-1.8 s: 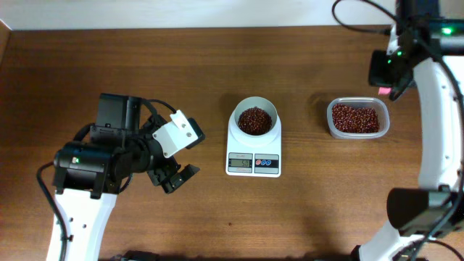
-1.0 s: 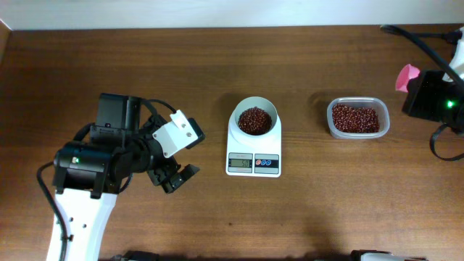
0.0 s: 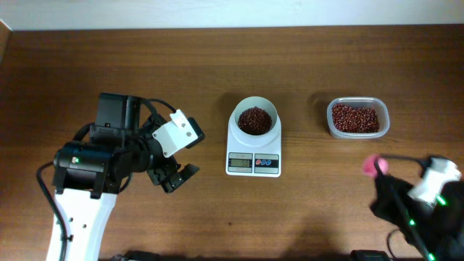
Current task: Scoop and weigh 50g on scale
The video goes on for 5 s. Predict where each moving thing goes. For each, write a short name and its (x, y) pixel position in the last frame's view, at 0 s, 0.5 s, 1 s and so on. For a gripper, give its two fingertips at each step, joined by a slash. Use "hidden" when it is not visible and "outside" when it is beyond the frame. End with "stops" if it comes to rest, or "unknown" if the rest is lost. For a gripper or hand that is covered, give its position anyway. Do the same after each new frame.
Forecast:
pink measuring scoop: (379, 172) (347, 175) (345, 184) (345, 185) (342, 189) (344, 189) stops
robot's right gripper: (378, 179)/(379, 179) (347, 174)/(347, 175) (342, 181)/(344, 184) (328, 186)/(334, 197) (327, 180)/(343, 210) (347, 160)/(365, 189) (343, 127)/(370, 146) (336, 133)/(363, 151) (335, 155)/(364, 169) (333, 162)/(363, 174) (332, 173)/(361, 178)

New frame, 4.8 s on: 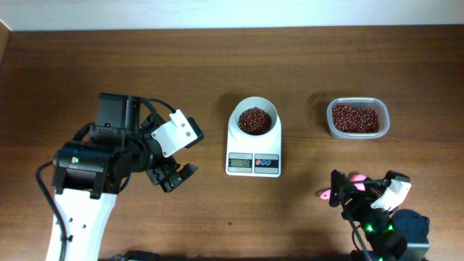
robot's right gripper: (334, 171)/(364, 178) (335, 166)/(365, 171) (336, 158)/(368, 161) (334, 156)/(368, 157) (335, 156)/(369, 157) (334, 157)/(370, 156) stops

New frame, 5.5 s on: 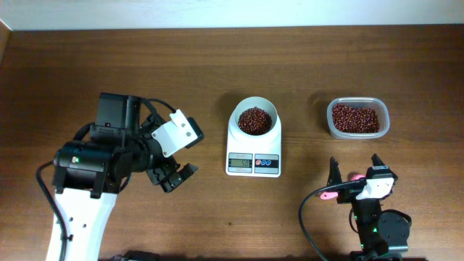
robot's left gripper: (175, 132)/(197, 168) (175, 132)/(197, 168) (173, 141)/(194, 177) (171, 179)/(191, 213) (156, 214)/(184, 257) (145, 235)/outside outside outside outside outside (119, 205)/(168, 226)

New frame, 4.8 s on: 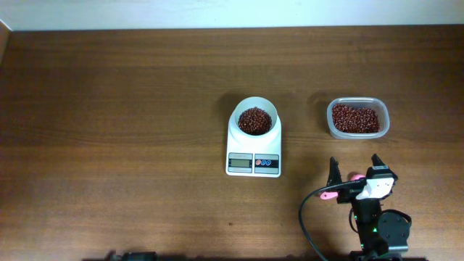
robot's left gripper: (115, 249)/outside (124, 168)/(170, 186) (126, 151)/(169, 159) (134, 152)/(174, 160) (133, 155)/(173, 161) (133, 156)/(172, 161) (146, 155)/(184, 164) stops

